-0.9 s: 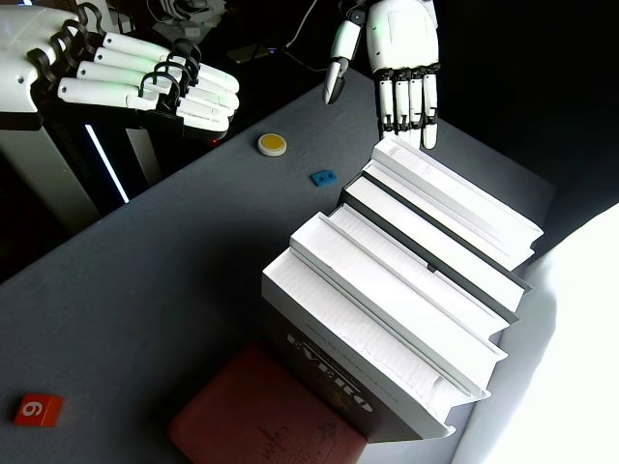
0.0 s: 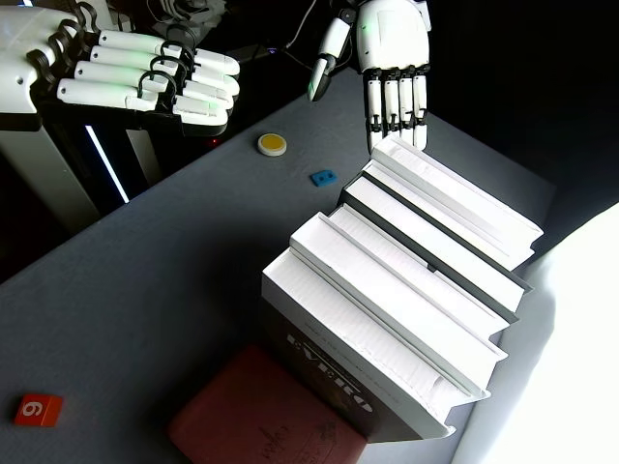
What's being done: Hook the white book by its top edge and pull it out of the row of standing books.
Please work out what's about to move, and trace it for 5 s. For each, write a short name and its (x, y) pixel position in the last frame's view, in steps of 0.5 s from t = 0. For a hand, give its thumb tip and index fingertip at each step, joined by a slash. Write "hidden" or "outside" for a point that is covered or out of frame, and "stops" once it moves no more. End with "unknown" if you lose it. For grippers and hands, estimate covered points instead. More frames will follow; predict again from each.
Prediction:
left white robot hand: (174, 82)/(239, 67) (174, 82)/(239, 67) (174, 82)/(240, 67) (176, 83)/(243, 67) (180, 84)/(250, 68) (199, 121)/(270, 132) (210, 127)/(292, 133) (203, 145)/(280, 149) (248, 169)/(318, 170) (270, 199)/(346, 217) (281, 205)/(358, 217)
right white robot hand: (312, 100)/(376, 154) (311, 100)/(375, 154) (310, 100)/(374, 154) (308, 99)/(371, 155) (305, 98)/(367, 156) stops

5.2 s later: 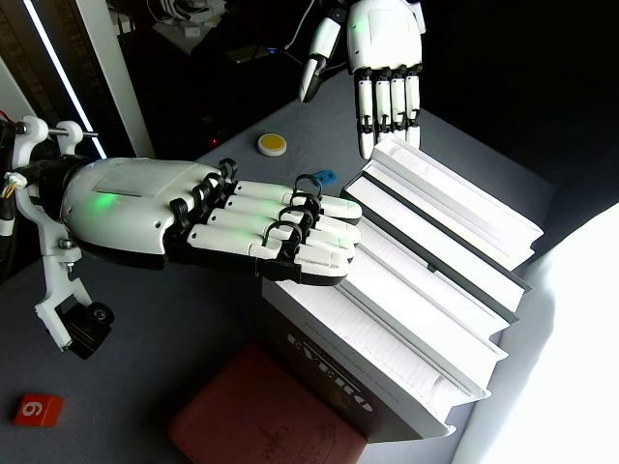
white hardcover book: (373, 326) (368, 324) (350, 308) (331, 291) (318, 280) (307, 272) (298, 271) (291, 275) (286, 280) (281, 283) (276, 286)
left white robot hand: (285, 205)/(362, 211) (256, 197)/(331, 203) (225, 186)/(296, 188) (193, 173)/(262, 173) (174, 167)/(242, 164) (162, 164)/(227, 158) (153, 176)/(216, 173) (151, 204)/(211, 206) (149, 194)/(208, 195) (144, 161)/(204, 159) (139, 128)/(199, 122)

